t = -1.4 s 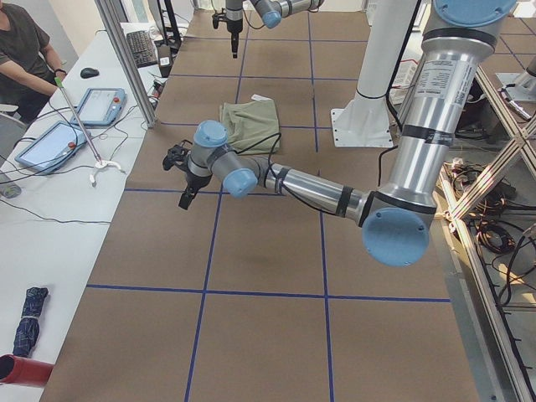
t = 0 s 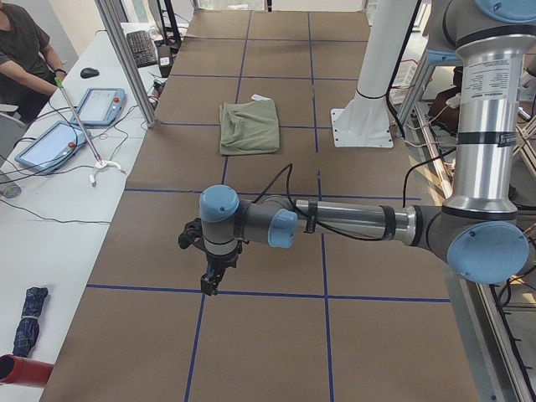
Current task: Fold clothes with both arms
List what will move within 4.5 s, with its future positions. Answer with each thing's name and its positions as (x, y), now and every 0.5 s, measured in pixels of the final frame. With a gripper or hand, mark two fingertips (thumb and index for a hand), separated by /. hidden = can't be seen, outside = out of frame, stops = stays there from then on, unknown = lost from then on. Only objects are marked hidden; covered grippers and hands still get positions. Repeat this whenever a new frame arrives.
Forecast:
human hand on the right: (57, 79)/(61, 84) (57, 79)/(61, 84) (57, 78)/(61, 83) (58, 78)/(61, 82) (57, 77)/(60, 82) (55, 77)/(57, 83) (52, 77)/(53, 84) (48, 77)/(49, 83) stops
robot's left gripper: (212, 292)/(230, 268) (231, 287)/(244, 260) (231, 286)/(244, 259) (231, 285)/(241, 257) (230, 284)/(239, 256) stops

